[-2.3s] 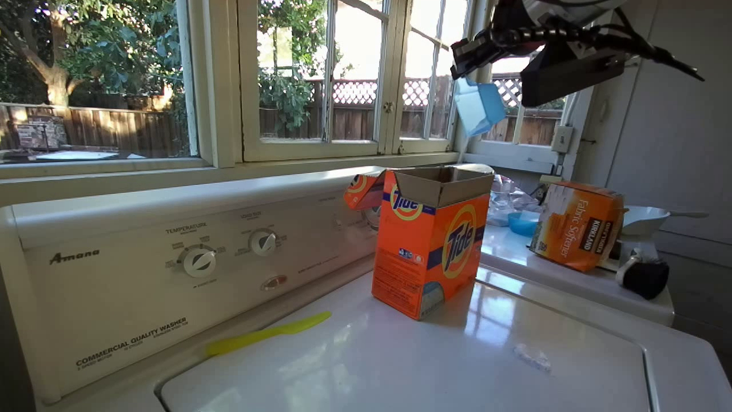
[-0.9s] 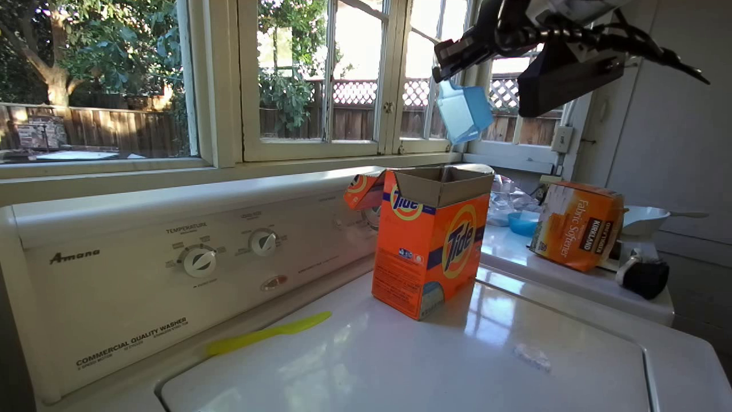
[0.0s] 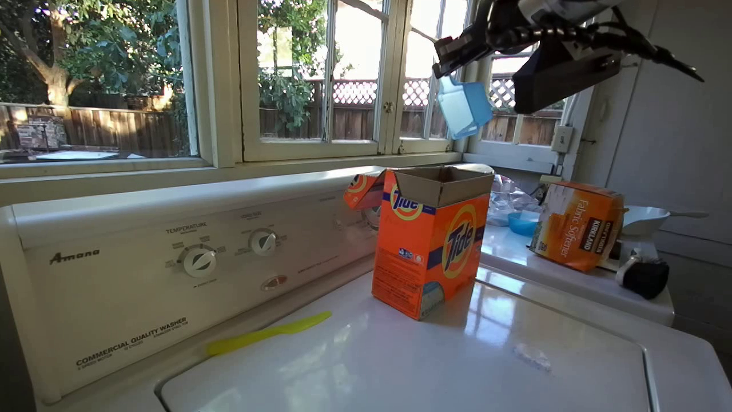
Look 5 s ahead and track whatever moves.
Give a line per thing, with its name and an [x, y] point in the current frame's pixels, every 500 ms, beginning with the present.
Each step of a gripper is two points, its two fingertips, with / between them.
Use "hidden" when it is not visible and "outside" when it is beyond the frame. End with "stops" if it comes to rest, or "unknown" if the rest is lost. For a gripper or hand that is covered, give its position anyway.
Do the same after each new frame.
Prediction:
blue plastic scoop: [463, 105] [466, 109] [469, 113] [471, 117] [460, 118] [449, 120] [446, 130] [456, 143] [476, 155] [497, 166] [517, 176]
gripper: [441, 71]/[436, 72] [446, 66]/[442, 68] [450, 77]/[446, 79] [453, 85]/[448, 85] [453, 82]/[449, 82] [437, 91]/[433, 90] [434, 105]/[430, 102] [440, 117]/[437, 112] [447, 128]/[444, 123] [462, 134]/[459, 128] [483, 154]/[481, 149]

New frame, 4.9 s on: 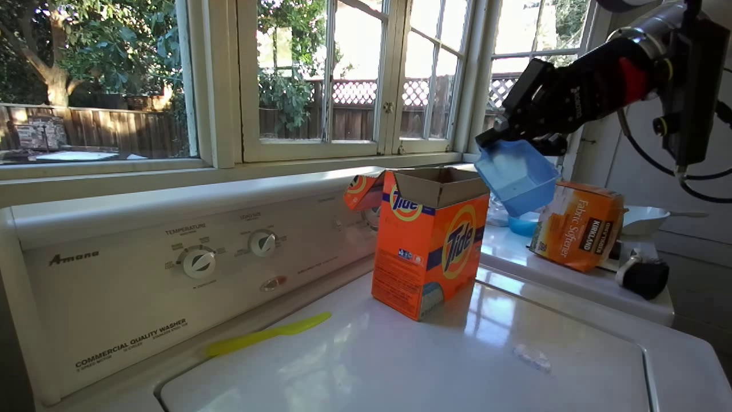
blue plastic scoop: [516, 175] [524, 185] [530, 193] [526, 202] [528, 218] [540, 247] [548, 270] [556, 288] [556, 311] [551, 330] [538, 338]
gripper: [480, 151]/[478, 145] [497, 175]/[495, 169] [490, 169]/[489, 163] [482, 170]/[481, 164] [489, 191]/[488, 185] [498, 218]/[497, 213] [505, 239]/[504, 233] [510, 254]/[509, 249] [510, 275]/[509, 270] [507, 294]/[506, 290] [496, 300]/[495, 297]

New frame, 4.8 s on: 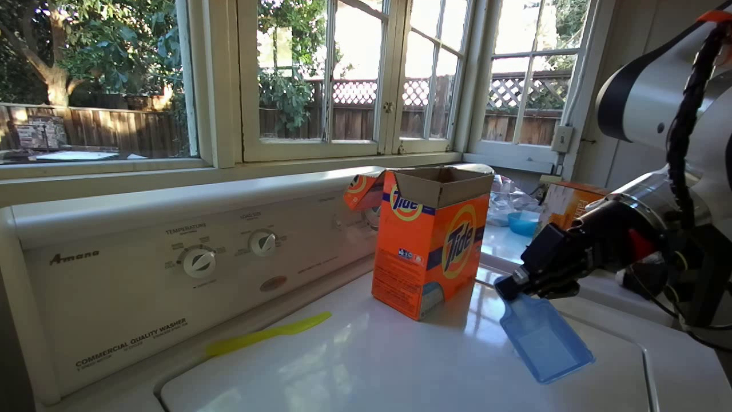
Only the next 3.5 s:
blue plastic scoop: [544, 336] [527, 341] [523, 343] [521, 345] stops
gripper: [501, 298]/[500, 295] [490, 303]/[488, 300] [483, 310]/[478, 300] [487, 309]/[472, 284] [494, 287]/[477, 260] [517, 278]/[499, 260] [539, 283]/[524, 276] [553, 286]/[541, 284]

